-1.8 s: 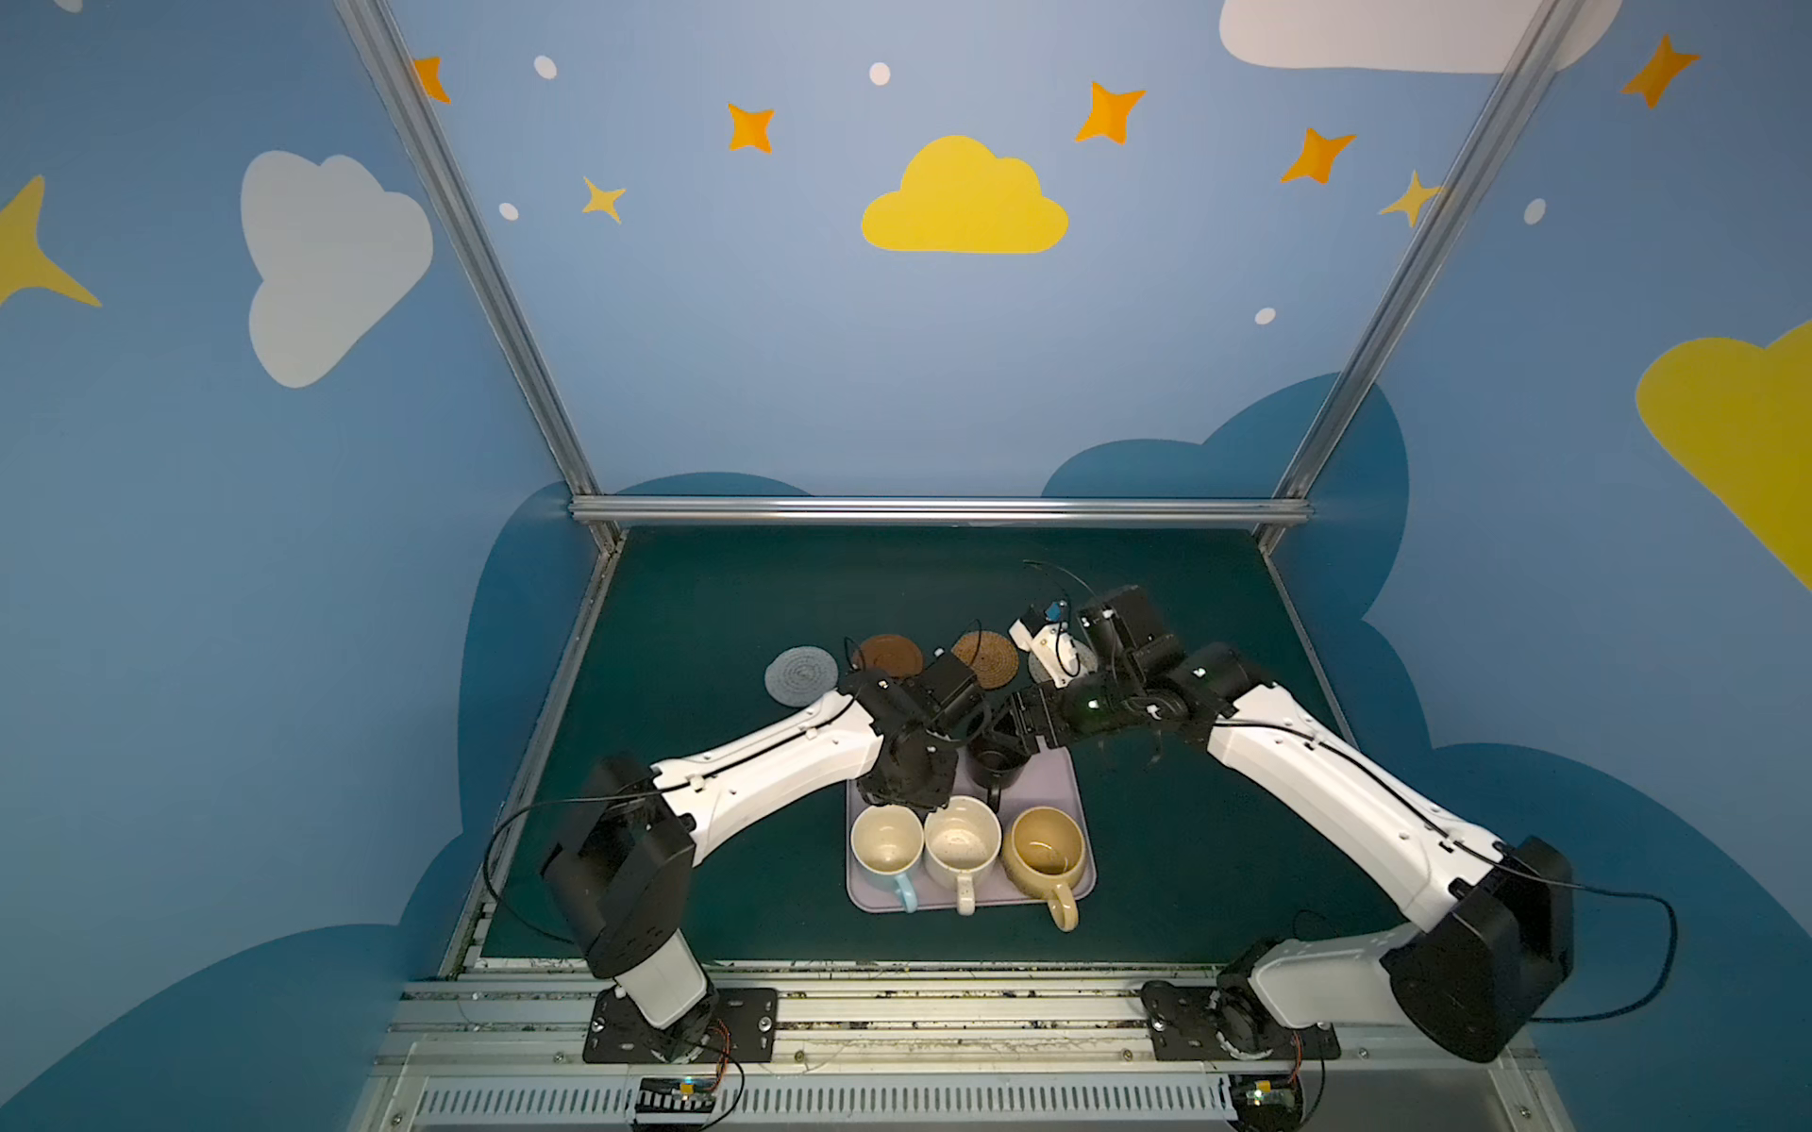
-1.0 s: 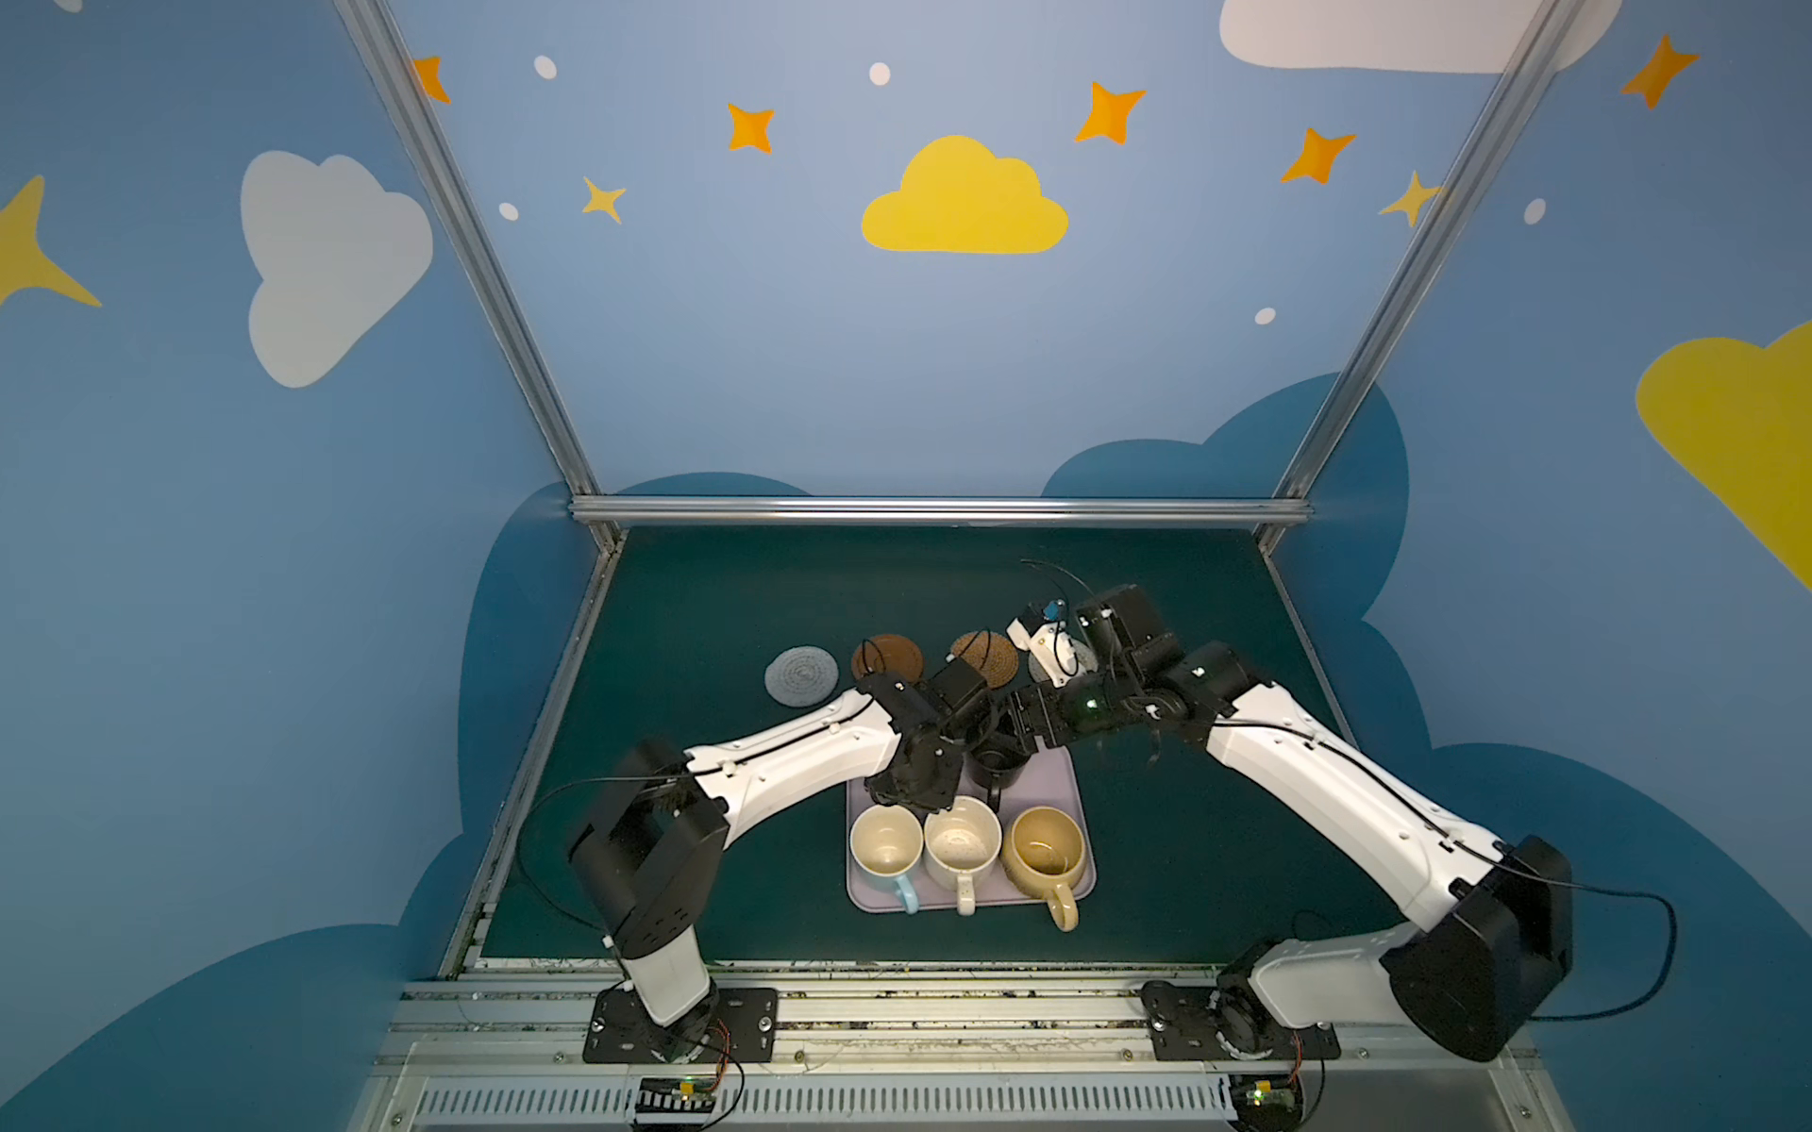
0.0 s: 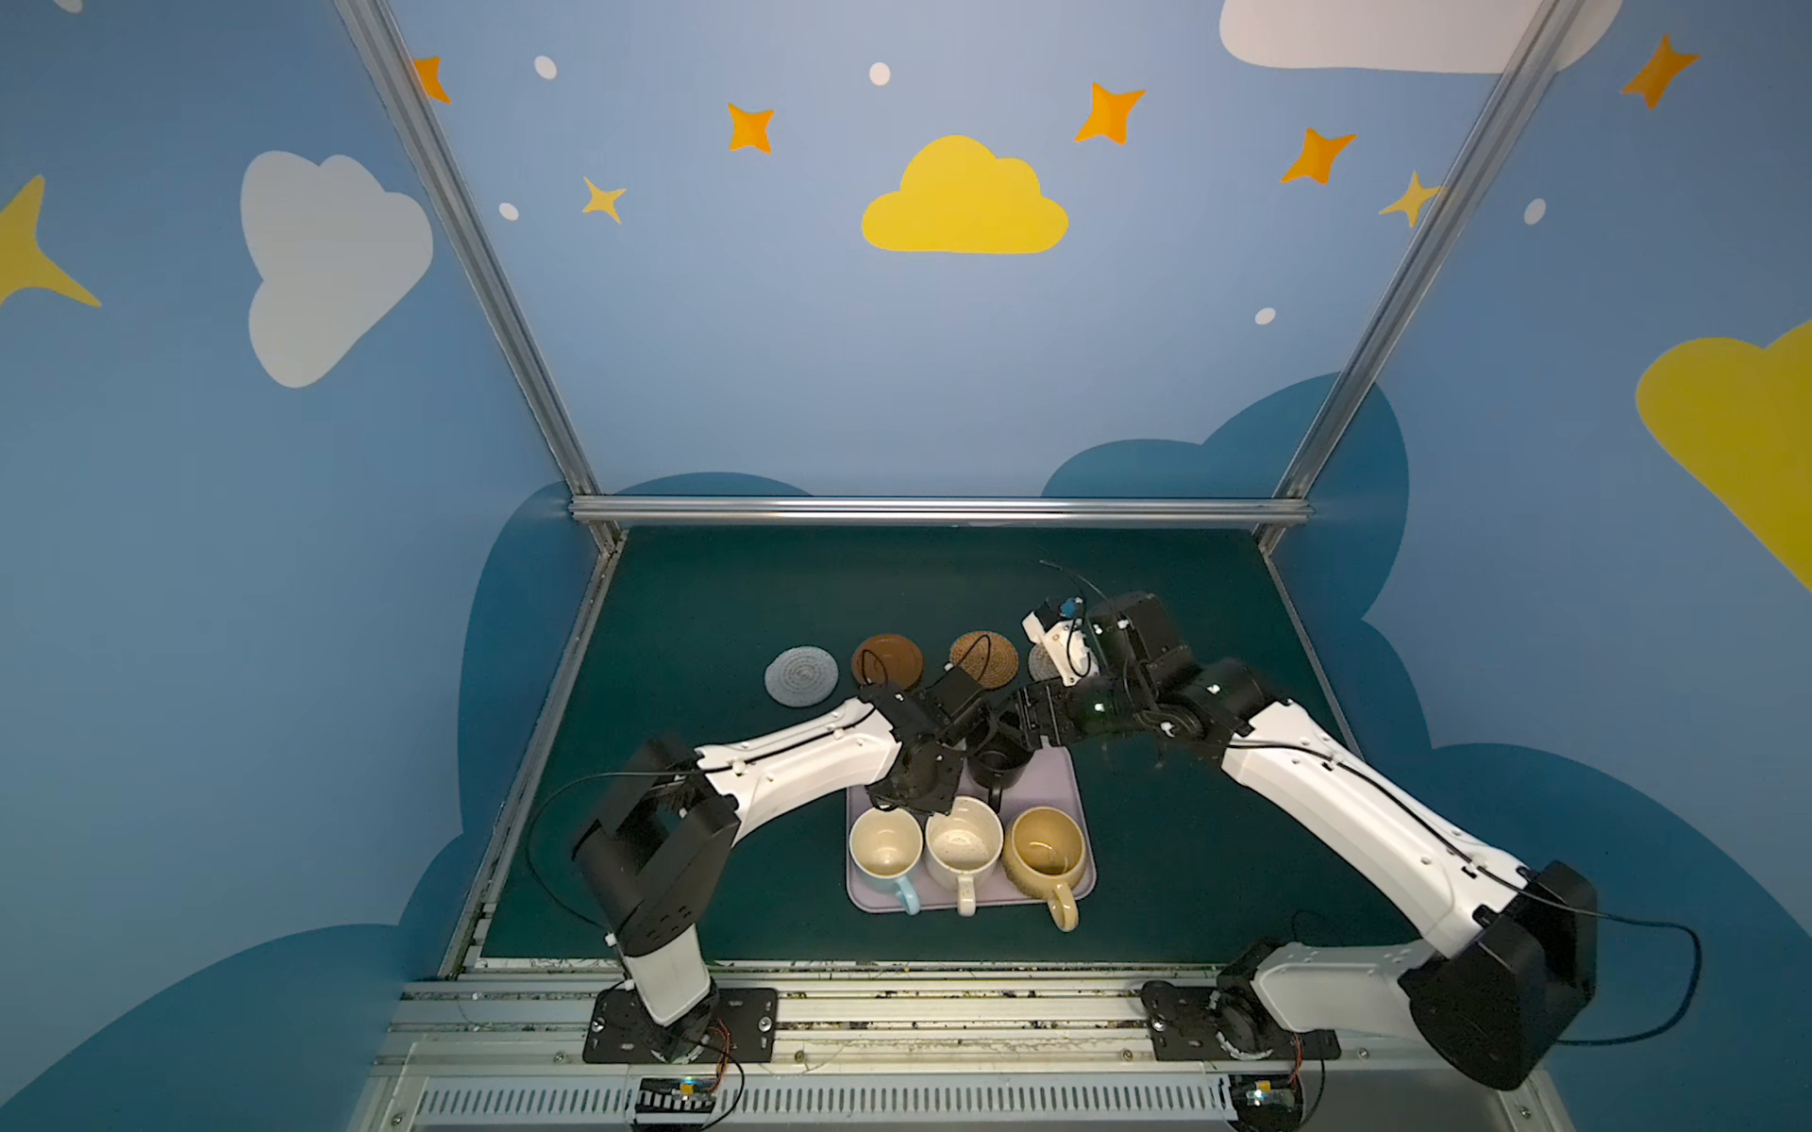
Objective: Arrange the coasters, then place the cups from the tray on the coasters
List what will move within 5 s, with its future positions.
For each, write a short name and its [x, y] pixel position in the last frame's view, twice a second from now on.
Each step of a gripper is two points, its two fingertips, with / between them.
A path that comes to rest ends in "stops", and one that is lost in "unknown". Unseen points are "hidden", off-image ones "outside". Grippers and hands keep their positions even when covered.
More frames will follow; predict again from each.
lavender mug: hidden hidden hidden hidden [875, 662] [849, 645] [814, 637] [798, 642] stops
left gripper: [912, 801]/[932, 807] [915, 801]/[929, 804] [912, 795]/[926, 798] [903, 784]/[917, 787] [871, 737]/[885, 740] [834, 700]/[848, 701] [805, 685]/[819, 685] stops
right gripper: [1008, 699]/[1016, 744] [1022, 699]/[1028, 741] [1022, 699]/[1028, 741] [1022, 699]/[1028, 741] [968, 693]/[979, 733] [924, 677]/[939, 715] [885, 659]/[902, 694] [852, 645]/[869, 679] stops

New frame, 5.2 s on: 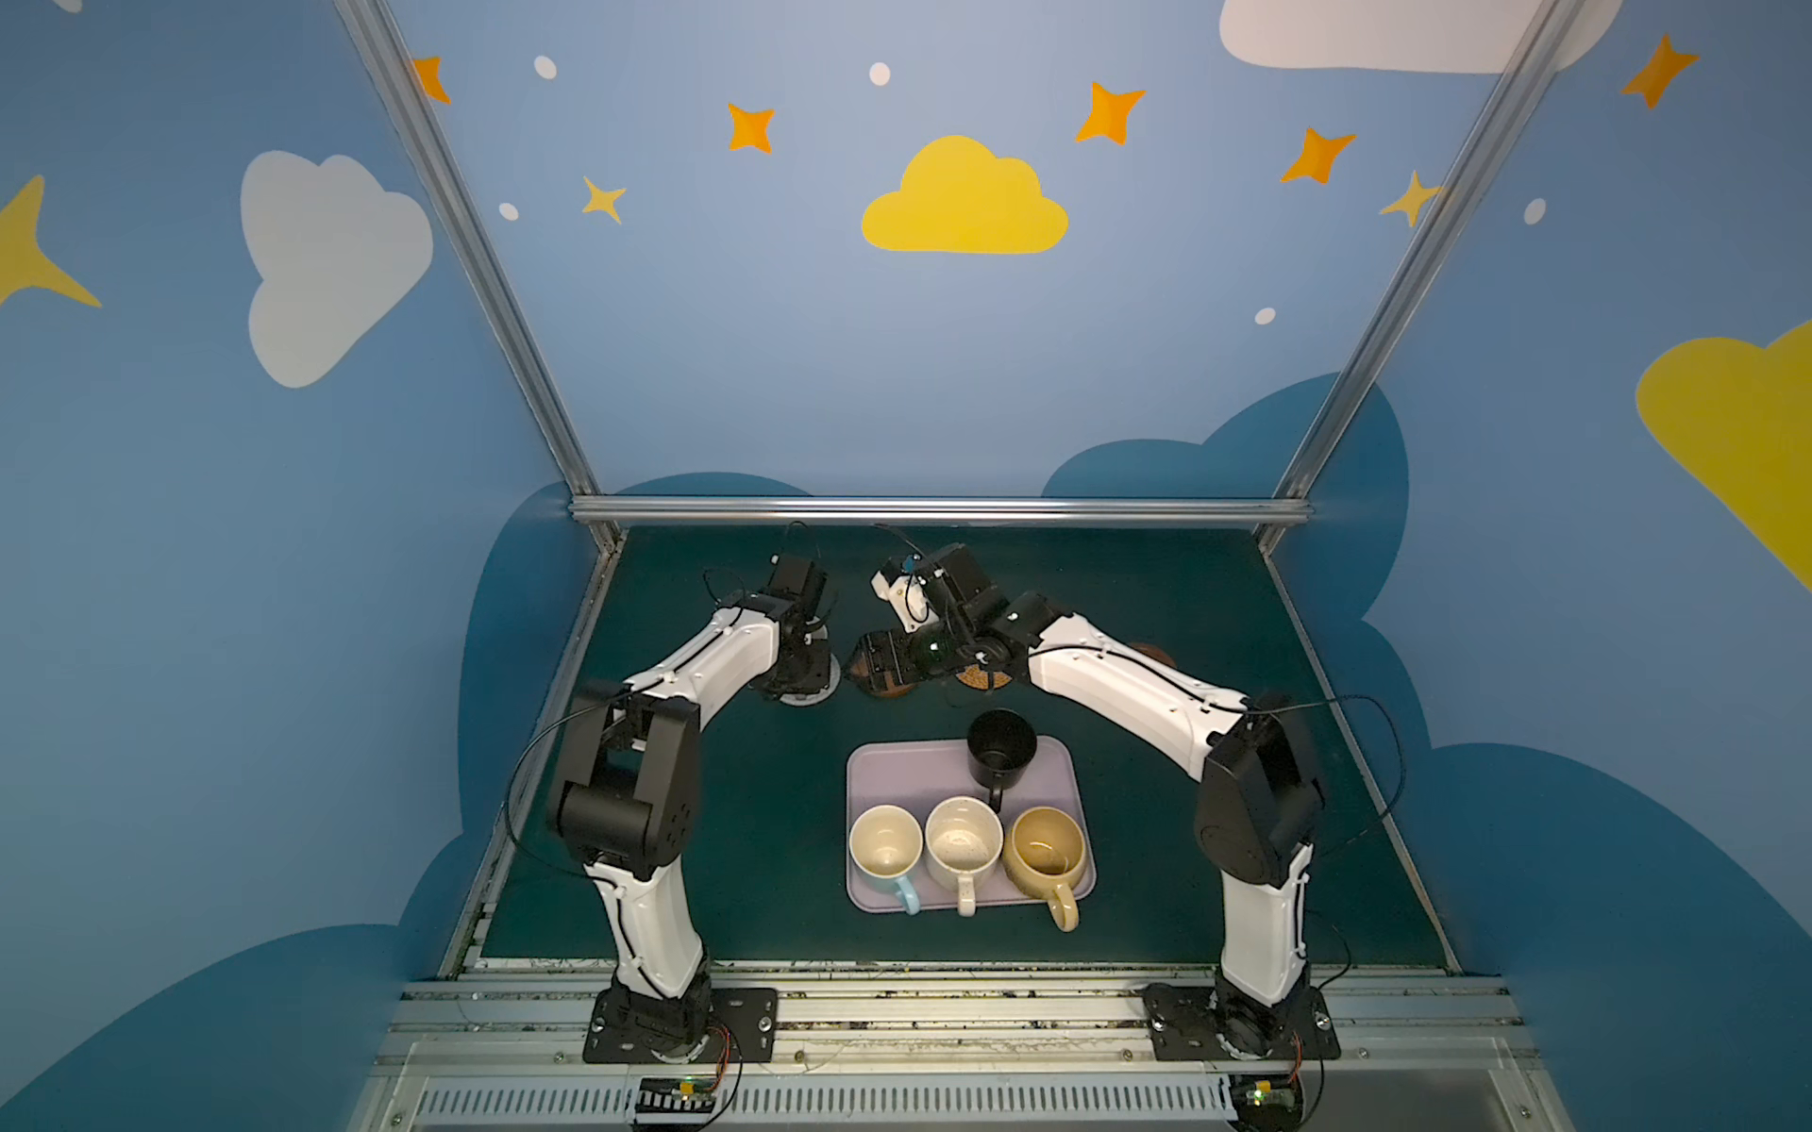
black mug: [999, 753] [999, 753] [999, 753] [999, 753] [999, 753] [999, 753] [999, 753] [999, 753] [999, 749] [997, 727] [994, 706]
left gripper: [793, 688]/[815, 688] [787, 670]/[824, 670] [808, 657]/[844, 669] [868, 652]/[879, 694] [910, 694]/[913, 735] [920, 707]/[922, 747] [922, 710]/[922, 749] [920, 706]/[920, 743] [916, 701]/[916, 737] [907, 695]/[909, 732] [899, 689]/[902, 726]
right gripper: [847, 654]/[864, 691] [859, 654]/[876, 691] [896, 675]/[912, 715] [970, 728]/[985, 775] [985, 764]/[1011, 796] [987, 778]/[1014, 797] [989, 788]/[1013, 795] [991, 792]/[1007, 795] [991, 789]/[1005, 792] [991, 774]/[1005, 775] [991, 759]/[1005, 759]

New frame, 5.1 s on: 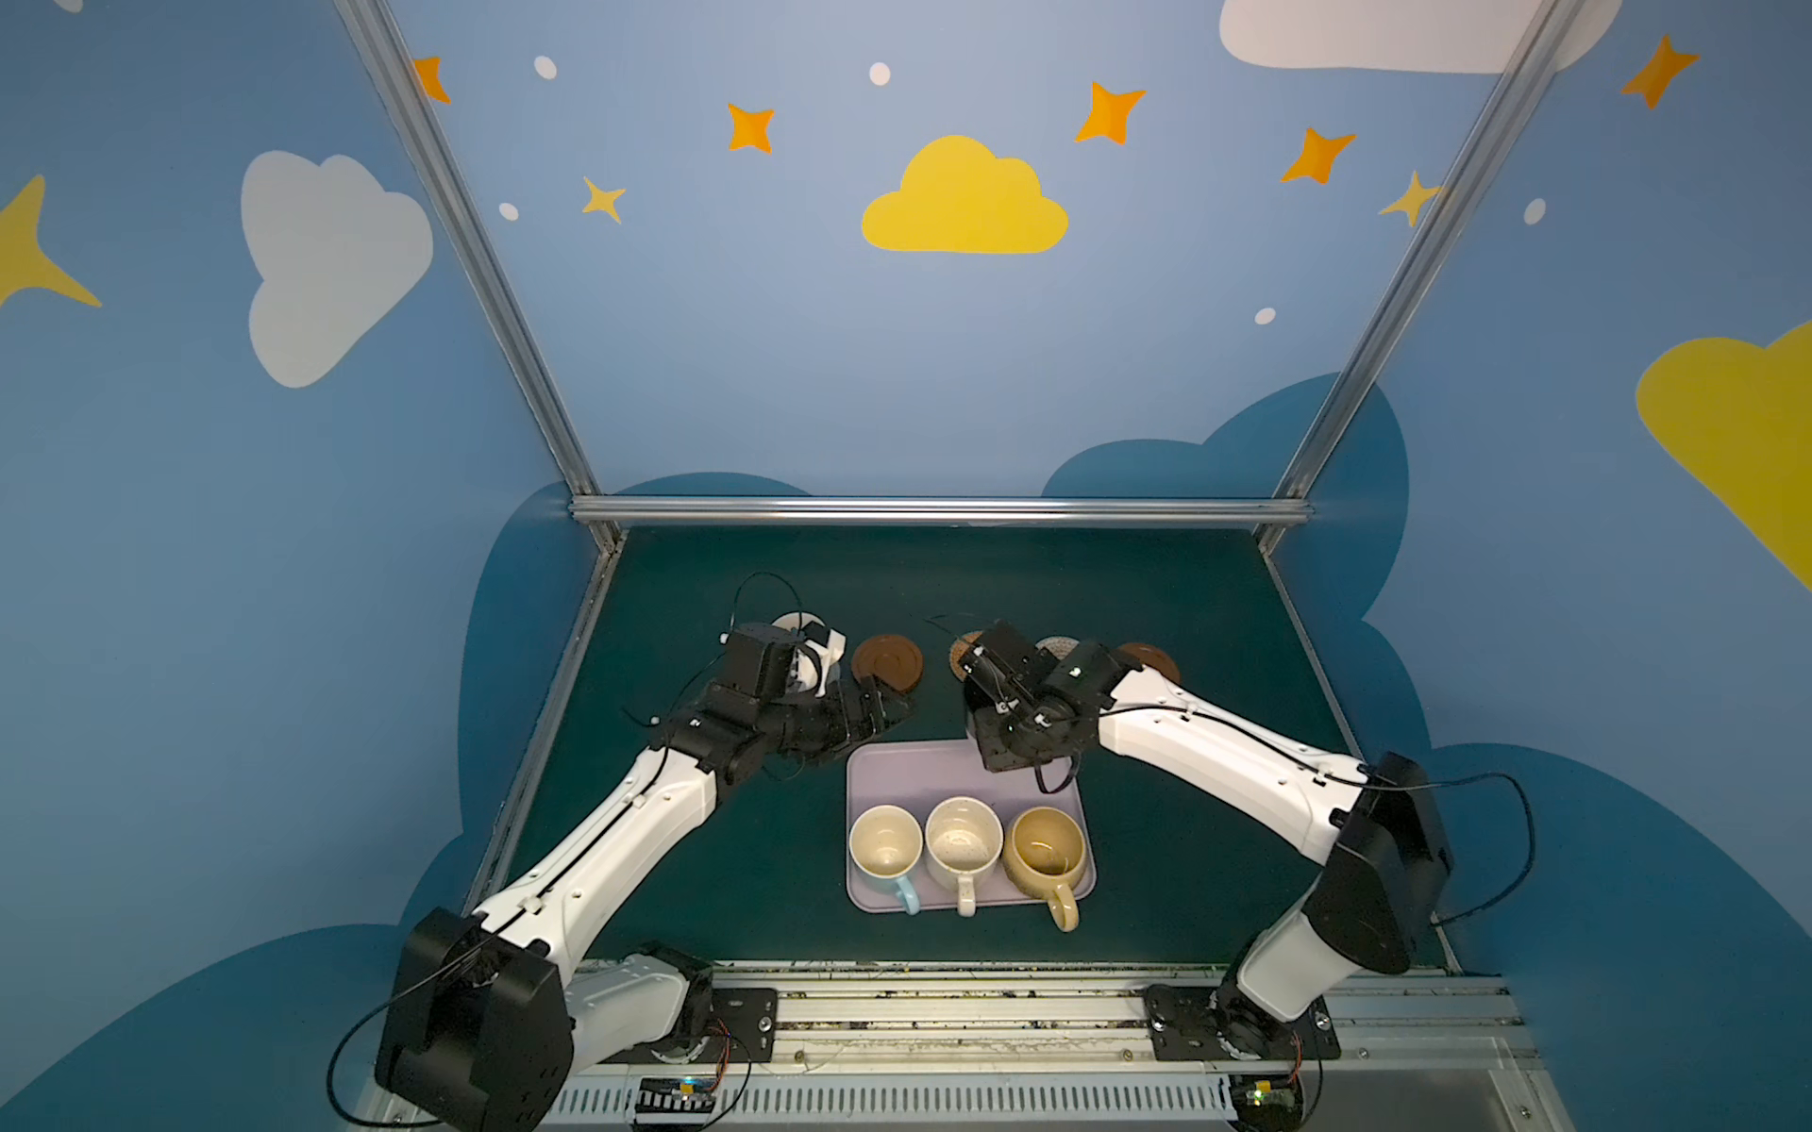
black mug: [994, 702] [956, 662] [917, 634] [898, 628] [885, 628] [883, 634] stops
left gripper: [897, 688]/[900, 724] [865, 655]/[874, 689] [838, 620]/[849, 654] [828, 611]/[839, 645] [817, 615]/[830, 647] [817, 623]/[831, 655] [818, 628]/[832, 662] [819, 628]/[833, 662] [821, 625]/[835, 659] [821, 625]/[835, 659] [829, 639]/[840, 674]
right gripper: [991, 756]/[1005, 756] [956, 717]/[970, 717] [917, 685]/[932, 685] [894, 676]/[908, 676] [881, 671]/[895, 671] [879, 675]/[893, 675] [878, 679]/[892, 679] [878, 679]/[892, 679] [876, 679]/[896, 679] stops

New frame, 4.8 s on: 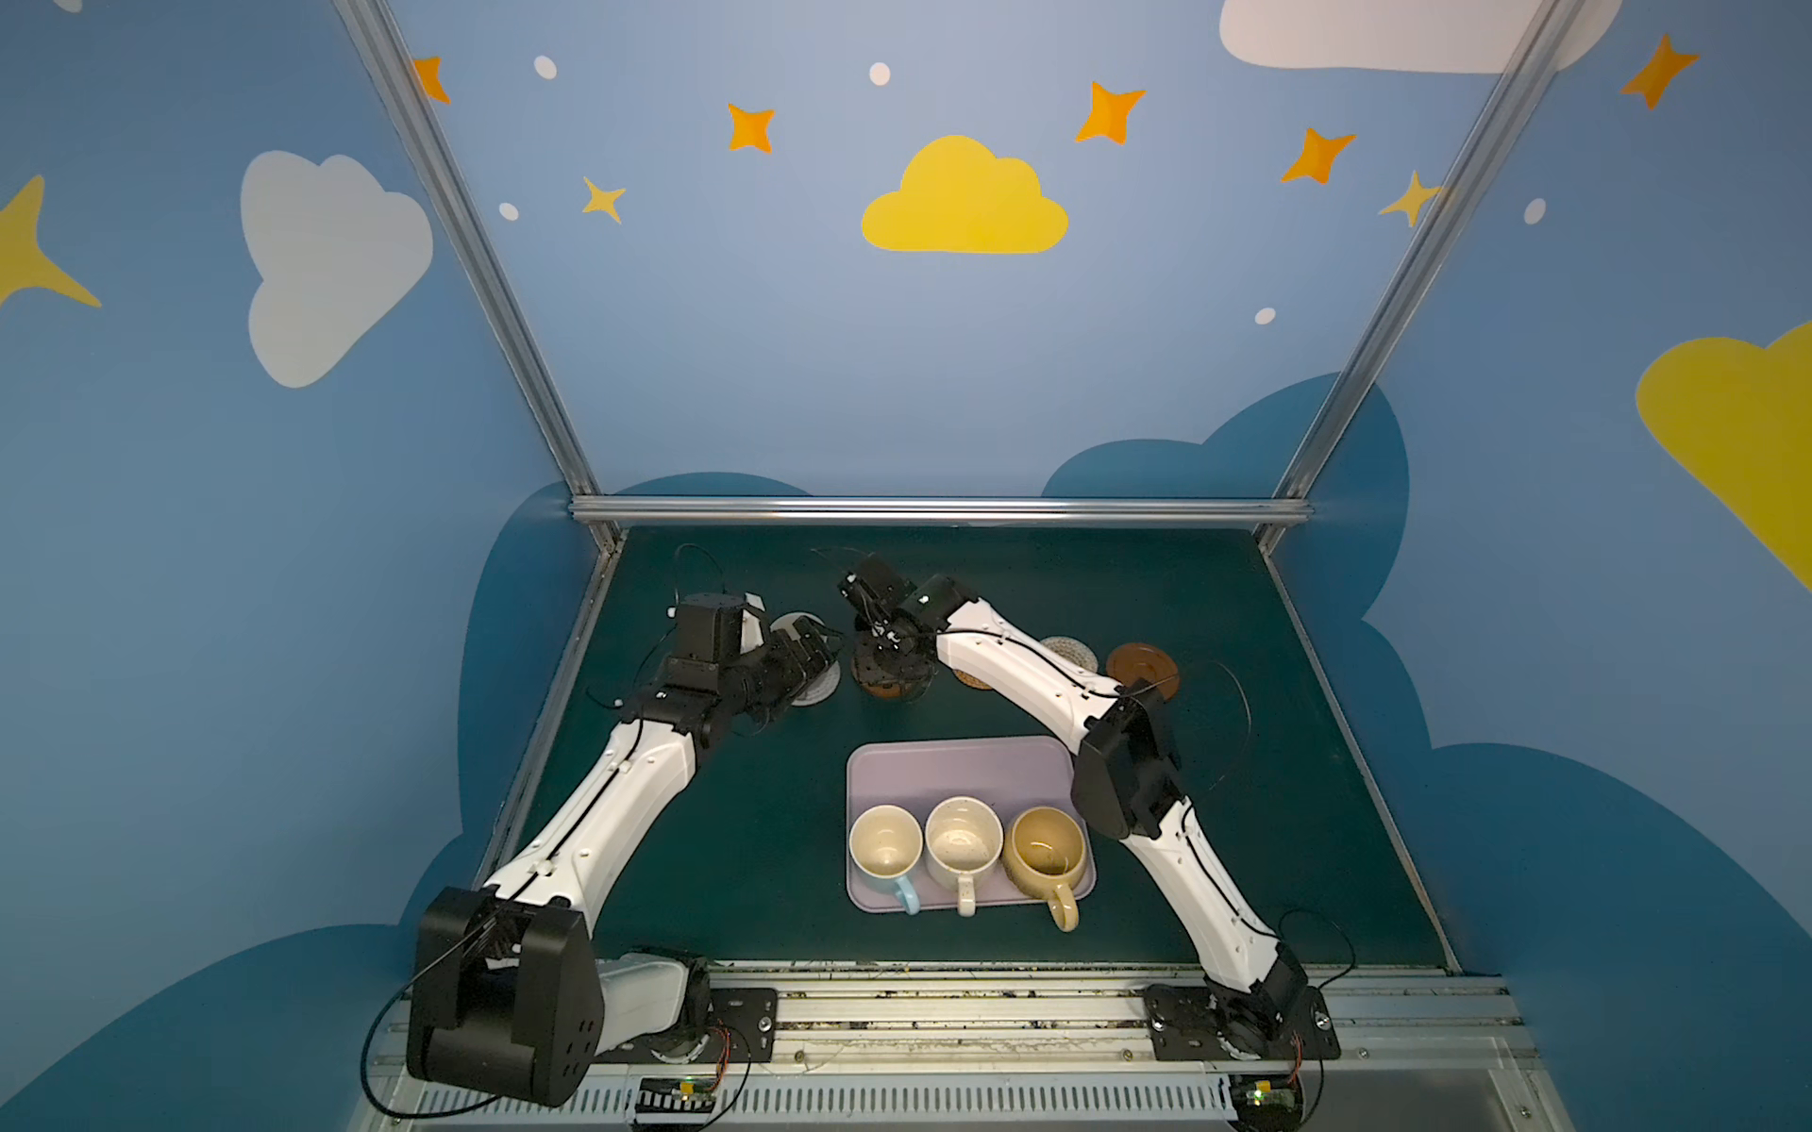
left gripper: [821, 625]/[835, 659] [841, 659]/[847, 696] [889, 767]/[886, 815] [904, 827]/[896, 877] [912, 861]/[900, 909] [906, 877]/[893, 911] [886, 886]/[875, 908] stops
right gripper: [866, 674]/[906, 674] [869, 668]/[912, 671] [923, 674]/[948, 705] [980, 741]/[998, 785] [996, 770]/[1013, 815] [991, 770]/[1008, 816] [980, 773]/[999, 818] [971, 777]/[993, 820] stops

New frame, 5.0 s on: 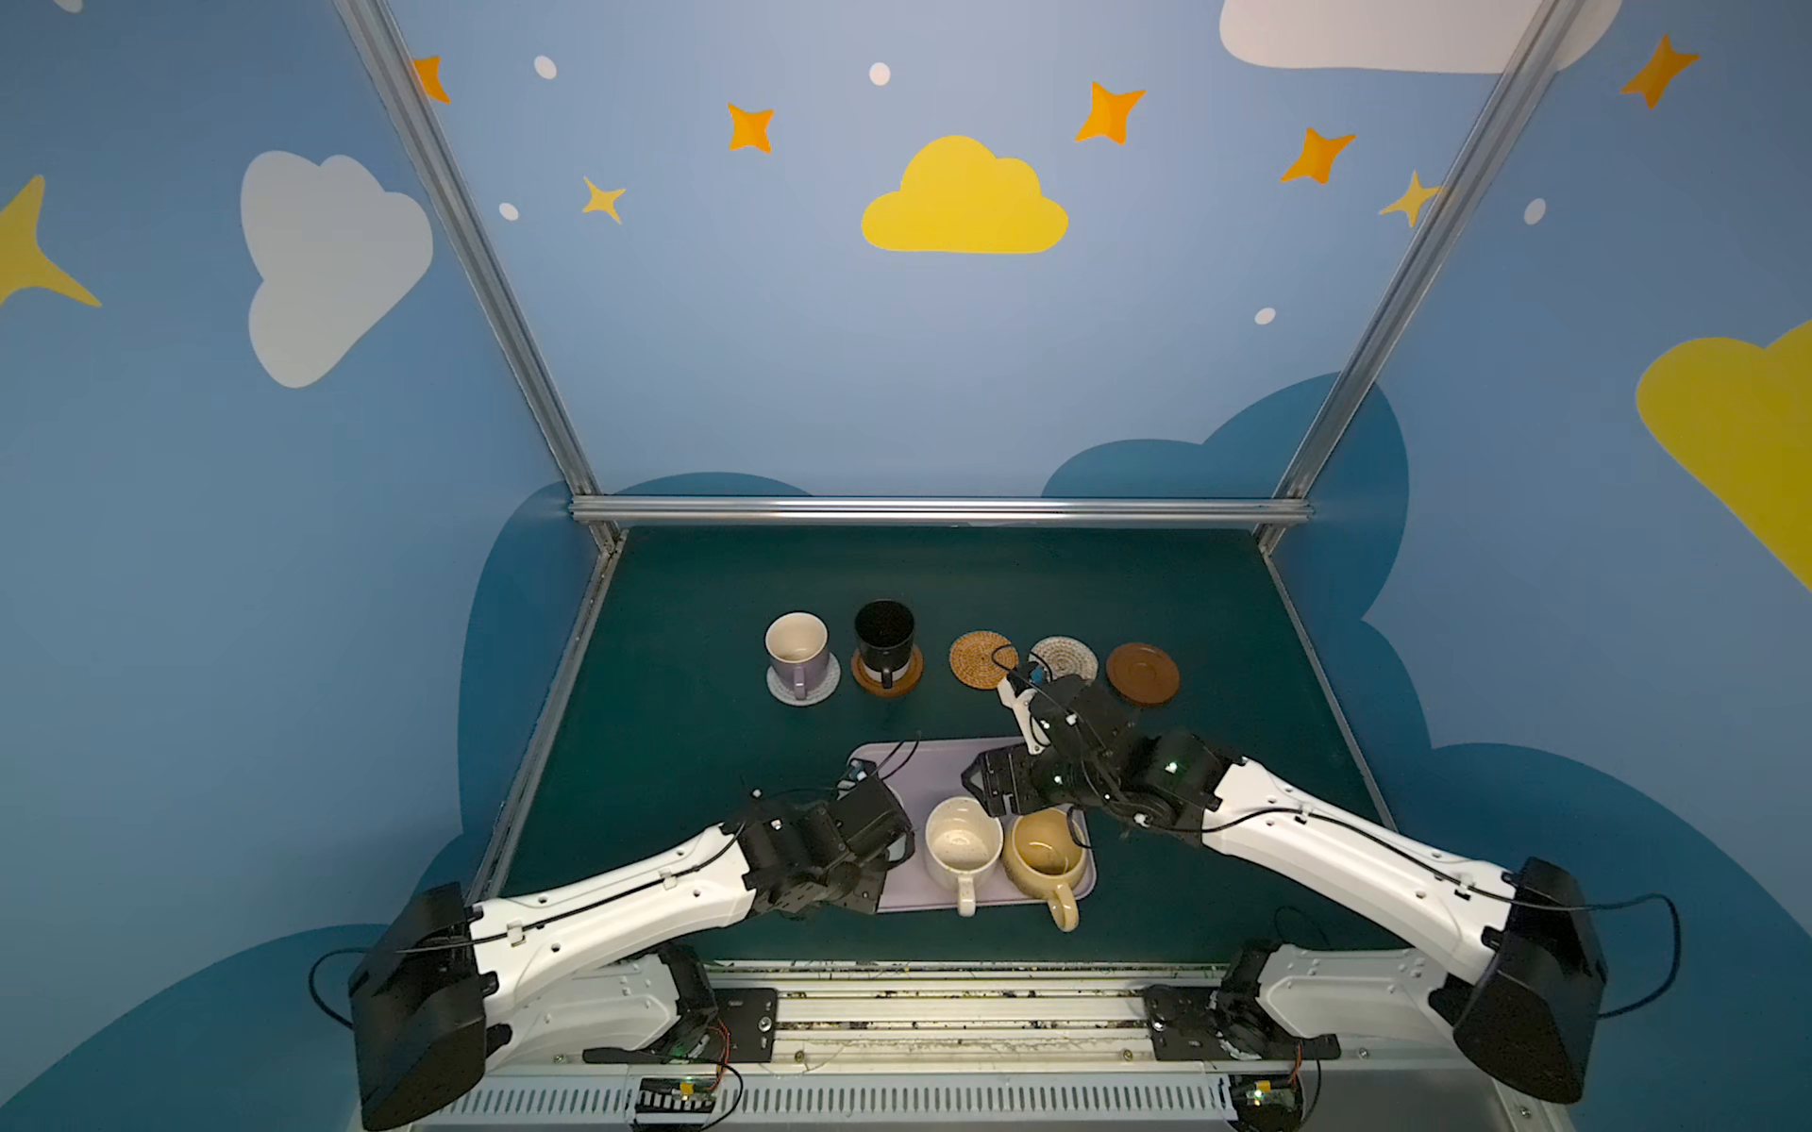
light blue mug: [880, 841] [878, 824] [872, 761] [902, 700] [933, 656] [965, 625] [980, 620] [985, 624] [987, 629] hidden hidden
left gripper: [880, 891]/[869, 903] [878, 877]/[864, 886] [872, 829]/[858, 835] [900, 761]/[886, 765] [934, 710]/[919, 713] [970, 670]/[955, 673] [986, 658]/[972, 661] [990, 659]/[976, 662] [991, 661]/[977, 664] stops
right gripper: [963, 773]/[985, 815] [954, 764]/[977, 807] [946, 747]/[968, 787] [992, 703]/[1004, 744] [1022, 670]/[1032, 711] [1041, 653]/[1055, 691] [1052, 640]/[1068, 676] stops

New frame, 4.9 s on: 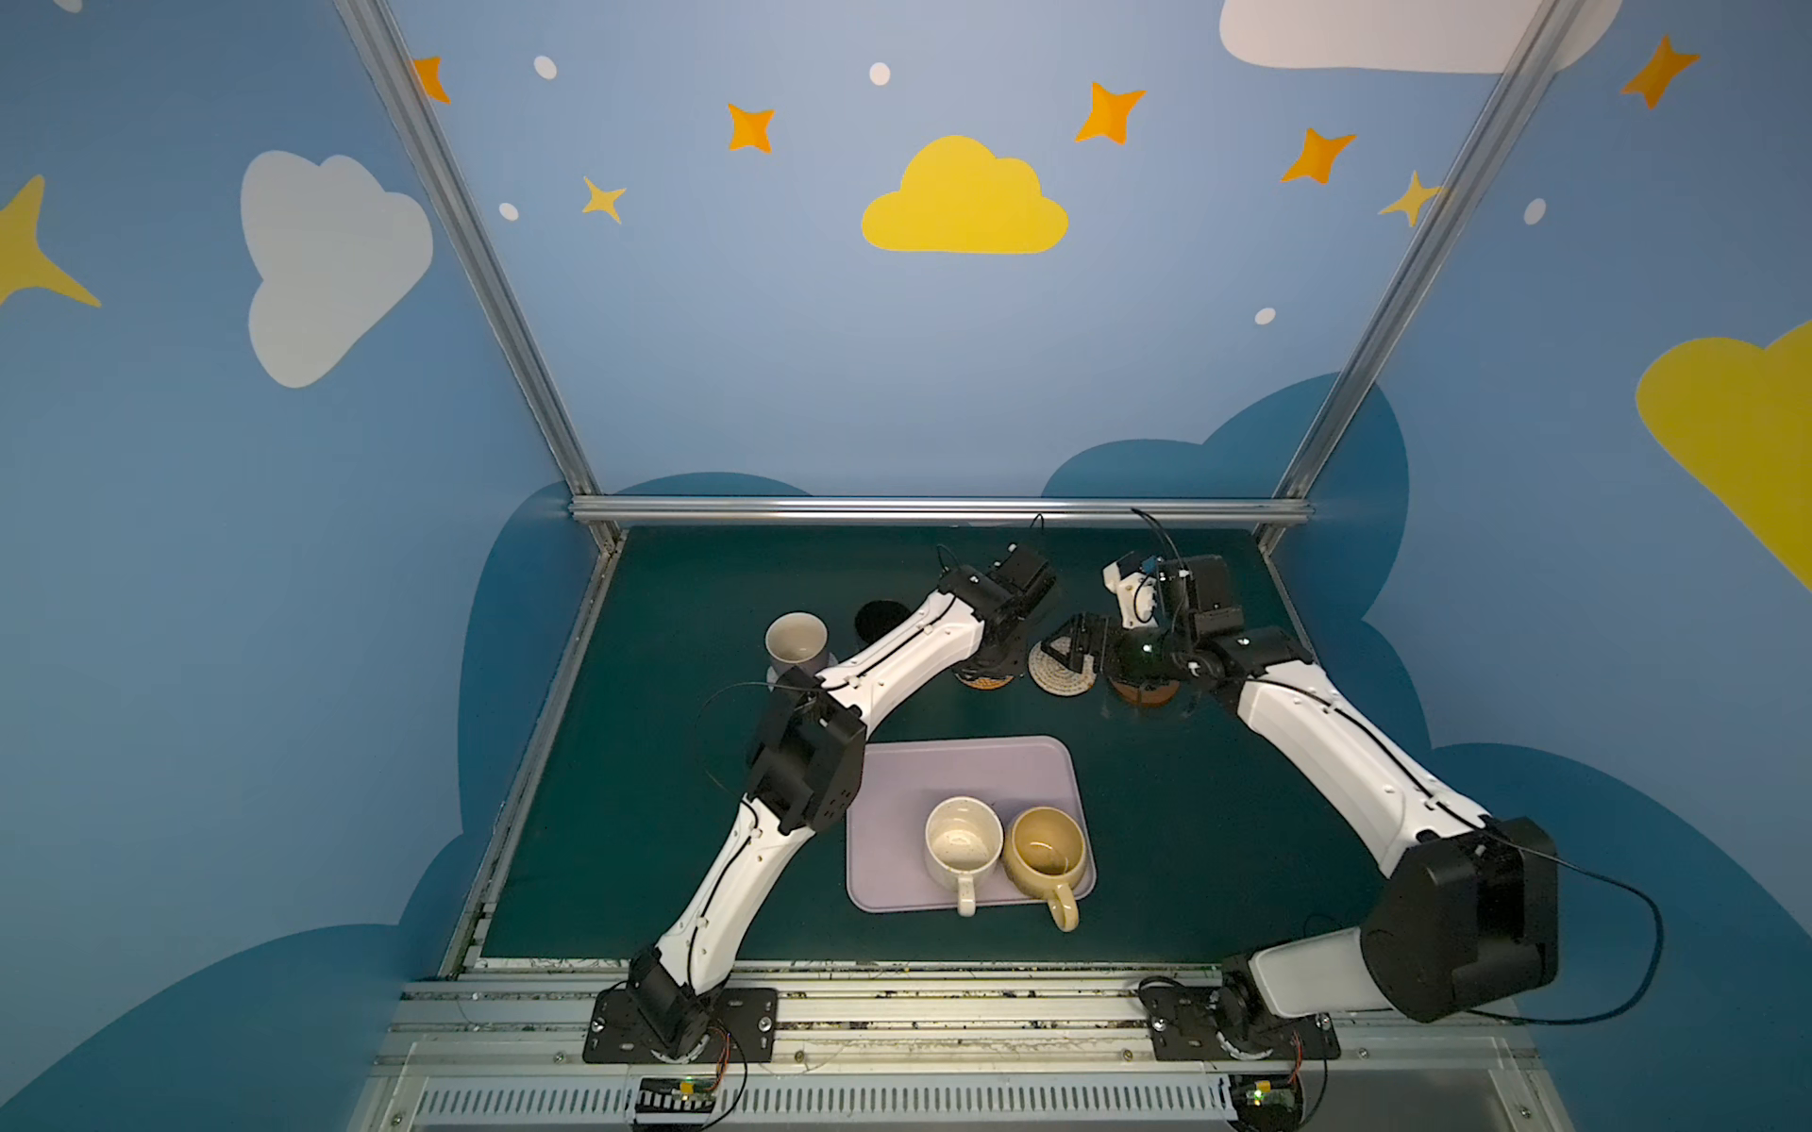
left gripper: [999, 671]/[985, 674] [999, 674]/[985, 674] [999, 674]/[985, 674] [1004, 671]/[980, 671] [1029, 634]/[980, 640] [999, 600]/[988, 642] [950, 666]/[940, 709] [919, 724]/[911, 763] [910, 764]/[904, 797] [901, 777]/[893, 809] [894, 790]/[885, 820]
right gripper: [1042, 637]/[1062, 671] [1042, 637]/[1062, 671] [1045, 637]/[1065, 671] [1046, 641]/[1065, 675] [1057, 657]/[1072, 694] [1030, 713]/[1050, 753] [1001, 794]/[1023, 836] [975, 859]/[1001, 896] [957, 895]/[987, 920] [959, 896]/[981, 907] [958, 888]/[974, 891]

